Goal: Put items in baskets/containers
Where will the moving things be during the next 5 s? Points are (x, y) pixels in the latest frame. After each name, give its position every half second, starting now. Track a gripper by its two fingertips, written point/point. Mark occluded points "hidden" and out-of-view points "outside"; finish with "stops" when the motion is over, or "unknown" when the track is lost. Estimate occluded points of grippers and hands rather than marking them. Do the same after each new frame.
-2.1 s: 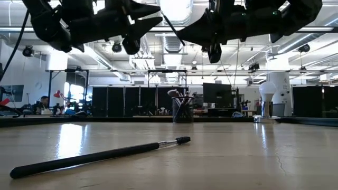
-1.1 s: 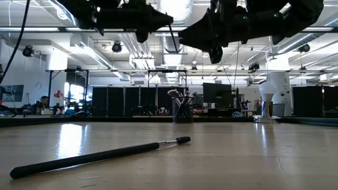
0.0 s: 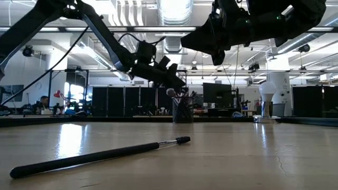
robot's left gripper: (182, 84)/(183, 84) (177, 75)/(179, 74) (169, 63)/(169, 63) (149, 71)/(149, 71) (147, 74)/(147, 74) stops
robot's right gripper: (181, 42)/(181, 44) (181, 42)/(181, 44) (203, 61)/(203, 61) (259, 94)/(259, 94) outside outside outside outside outside outside (335, 133)/outside

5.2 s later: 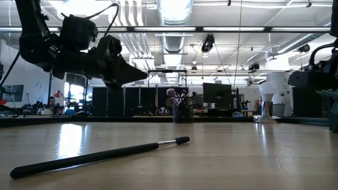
thin black makeup brush: hidden (277, 81) (224, 42) (188, 25) (185, 17) (183, 19) (178, 52) (184, 81) (185, 98) (184, 107) (184, 107)
robot's left gripper: (146, 77)/(146, 77) (152, 61)/(152, 61) (165, 34)/(164, 30) (181, 22)/(181, 14) (184, 9)/(183, 1) (183, 8)/(183, 8) (174, 41)/(174, 40) (184, 71)/(184, 71) (183, 85)/(183, 85) (180, 89)/(182, 87) (170, 79)/(170, 78)
robot's right gripper: (336, 133)/(337, 133) (267, 83)/(267, 84) (210, 22)/(211, 22) (182, 3)/(182, 3) outside outside (190, 3)/(190, 6) (187, 10)/(187, 10) (188, 11)/(188, 11) (188, 11)/(188, 11) (191, 40)/(191, 40)

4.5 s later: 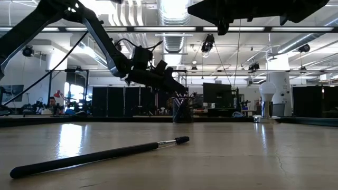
black spoolie brush with silver neck: (100, 156) (100, 156) (100, 156) (100, 156) (108, 147) (127, 124) (134, 94) (128, 97) (135, 94) (155, 73) (170, 42)
robot's left gripper: (180, 89)/(182, 87) (170, 79)/(170, 78) (143, 86)/(143, 86) (134, 92)/(134, 92) (132, 95)/(132, 93) (125, 90)/(125, 87) (135, 91)/(134, 76) (126, 106)/(126, 94) (131, 106)/(131, 105) (158, 76)/(158, 75) (171, 47)/(171, 47)
robot's right gripper: (188, 11)/(188, 11) (191, 40)/(191, 40) (189, 73)/(189, 74) (196, 109)/(186, 113) (182, 145)/(174, 146) (188, 128)/(188, 127) (176, 90)/(176, 90) (171, 84)/(171, 84) (175, 71)/(175, 71) (200, 53)/(199, 56) (189, 38)/(191, 47)

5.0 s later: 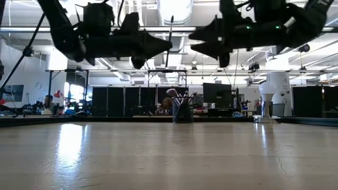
black spoolie brush with silver neck: (170, 42) (176, 44) (181, 45) (186, 55) (184, 72) (180, 86) (181, 95) (181, 104) (182, 107) stops
robot's left gripper: (171, 47)/(171, 47) (179, 46)/(179, 46) (182, 50)/(183, 50) (175, 61)/(175, 58) (164, 69)/(164, 66) (162, 71)/(163, 69) (162, 70)/(162, 69) (148, 58)/(148, 58) (117, 60)/(117, 60) (106, 59)/(106, 59) (97, 58)/(97, 58)
robot's right gripper: (189, 38)/(191, 47) (178, 29)/(181, 36) (176, 27)/(177, 30) (183, 41)/(183, 41) (182, 63)/(182, 63) (174, 77)/(174, 77) (175, 77)/(178, 79) (180, 72)/(180, 73) (196, 58)/(196, 58) (236, 49)/(236, 49) (250, 57)/(250, 57)

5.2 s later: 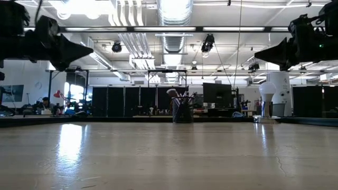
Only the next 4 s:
robot's right gripper: (254, 55)/(254, 55) (257, 61)/(257, 61) (256, 64)/(256, 64) stops

